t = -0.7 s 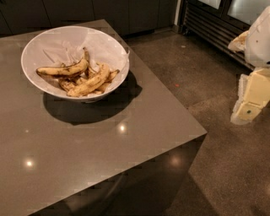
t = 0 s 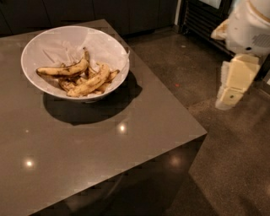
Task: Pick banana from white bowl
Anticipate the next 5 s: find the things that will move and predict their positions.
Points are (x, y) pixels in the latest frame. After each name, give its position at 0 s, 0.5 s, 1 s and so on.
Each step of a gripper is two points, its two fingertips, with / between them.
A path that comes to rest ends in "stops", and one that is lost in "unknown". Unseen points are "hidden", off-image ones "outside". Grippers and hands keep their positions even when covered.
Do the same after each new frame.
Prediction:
robot gripper: (222, 108)/(212, 37) (211, 96)/(198, 26) (199, 85)/(183, 16) (187, 78)/(167, 11) (175, 71)/(150, 7) (162, 66)/(133, 5) (146, 67)/(114, 11) (140, 68)/(110, 13) (128, 69)/(97, 17) (116, 70)/(85, 24) (111, 73)/(84, 31)

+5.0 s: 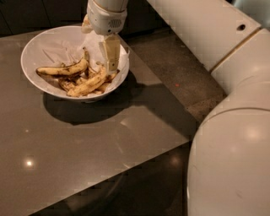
spotted yellow banana: (91, 82) (91, 82) (91, 82) (91, 82) (91, 82) (91, 82) (91, 82) (91, 82) (90, 82) (89, 82) (87, 76)
robot gripper: (111, 73)/(84, 31) (109, 78)/(85, 40) (107, 84)/(86, 49) (105, 84)/(85, 53) (104, 85)/(86, 57) (104, 87)/(86, 60) (104, 89)/(87, 63) (103, 90)/(89, 68) (101, 88)/(92, 74) (101, 87)/(93, 75) (100, 82)/(93, 69)

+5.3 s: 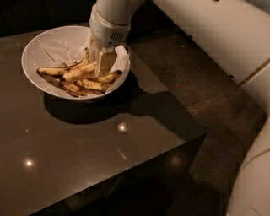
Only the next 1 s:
spotted yellow banana: (86, 70) (82, 67) (79, 64)
robot gripper: (100, 76)/(92, 63) (97, 75)/(90, 61) (95, 74)/(87, 58)

